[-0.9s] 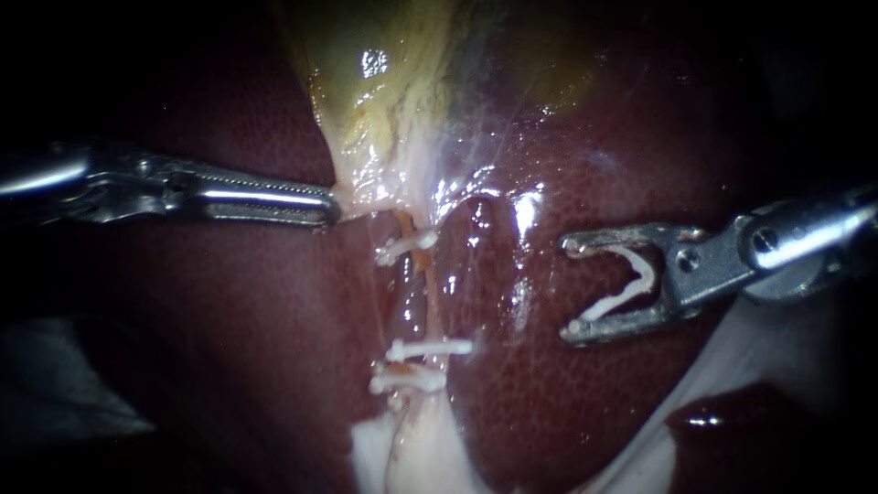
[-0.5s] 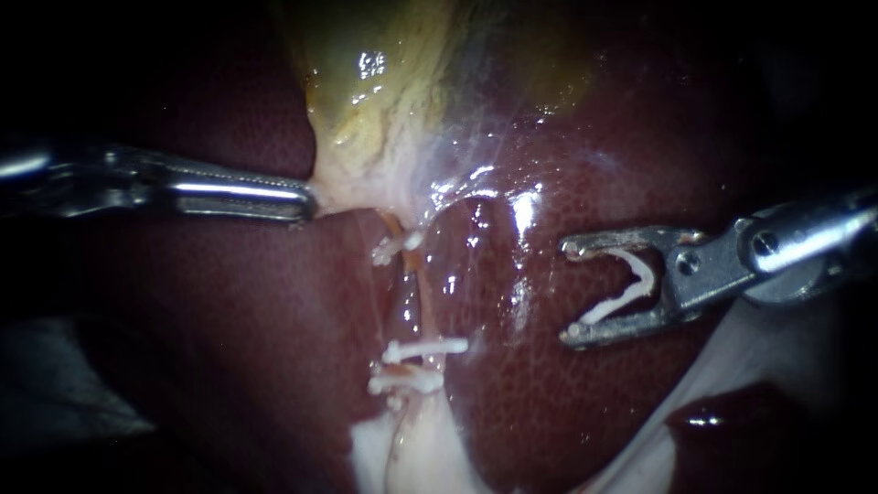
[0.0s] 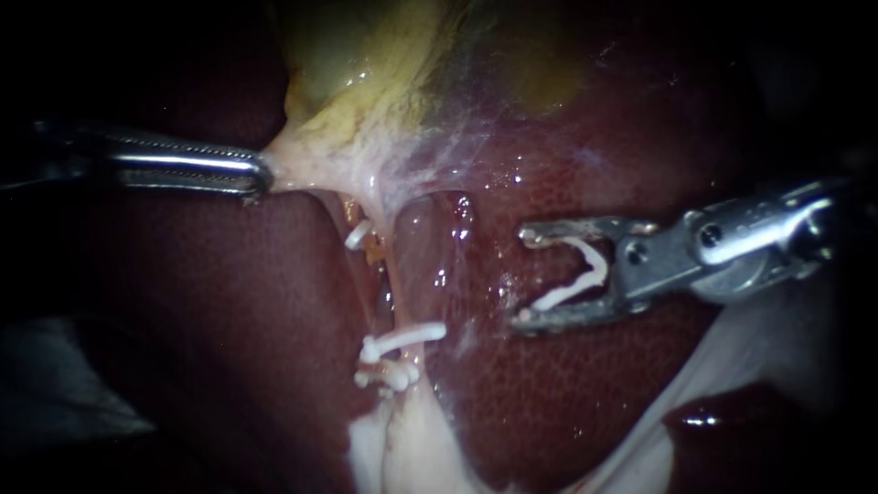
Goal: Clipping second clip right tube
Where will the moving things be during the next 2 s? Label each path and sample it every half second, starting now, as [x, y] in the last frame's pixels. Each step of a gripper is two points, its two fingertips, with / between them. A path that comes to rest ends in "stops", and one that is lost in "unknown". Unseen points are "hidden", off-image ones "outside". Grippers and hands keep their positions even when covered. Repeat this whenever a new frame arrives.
white surgical clip: [569, 274] [491, 300] [421, 320] [398, 337] [390, 349]
right gripper: [521, 233]/[516, 324] [452, 268]/[440, 344] [386, 296]/[372, 363] [356, 317]/[353, 382] [343, 329]/[347, 394]

